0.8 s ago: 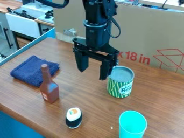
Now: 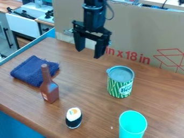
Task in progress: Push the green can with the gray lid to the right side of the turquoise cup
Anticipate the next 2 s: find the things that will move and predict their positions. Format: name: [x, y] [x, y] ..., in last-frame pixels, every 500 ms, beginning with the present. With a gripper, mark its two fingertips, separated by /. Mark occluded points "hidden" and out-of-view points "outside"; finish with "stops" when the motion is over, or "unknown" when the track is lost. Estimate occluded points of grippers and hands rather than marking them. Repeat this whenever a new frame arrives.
green can with gray lid: [120, 82] [120, 82] [124, 84] [143, 97] [162, 110]
black robot gripper: [80, 51]/[97, 58] [80, 61]/[95, 68] [87, 71]/[100, 78] [107, 84]/[120, 92] [119, 87]/[135, 97]

